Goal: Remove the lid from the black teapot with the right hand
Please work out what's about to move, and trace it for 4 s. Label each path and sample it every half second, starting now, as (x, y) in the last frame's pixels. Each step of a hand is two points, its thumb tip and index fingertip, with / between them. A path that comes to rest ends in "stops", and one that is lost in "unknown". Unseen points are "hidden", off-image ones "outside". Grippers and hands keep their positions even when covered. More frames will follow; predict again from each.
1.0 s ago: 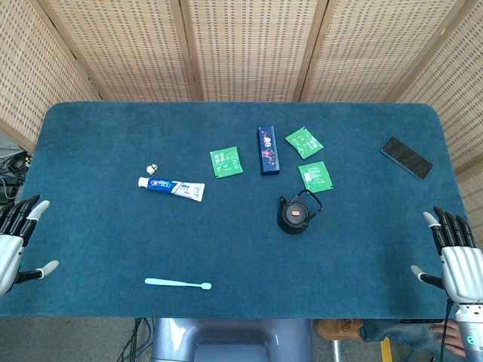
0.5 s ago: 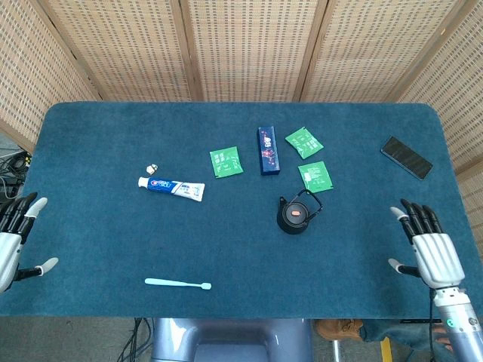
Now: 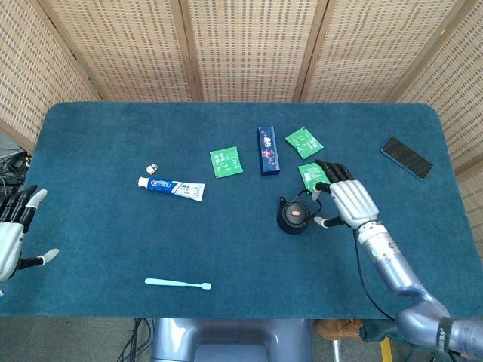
black teapot lid: (296, 213) (296, 213) (296, 213) (296, 213) (296, 213) (294, 211) (284, 205) (257, 222) (257, 225)
right robot hand: (315, 219)/(314, 198) (288, 213)/(285, 201) (291, 217)/(290, 206) (294, 217)/(293, 208) (295, 217)/(294, 210) (294, 214)/(293, 208) (283, 209)/(281, 202) (257, 225)/(254, 219) (257, 228)/(254, 222)

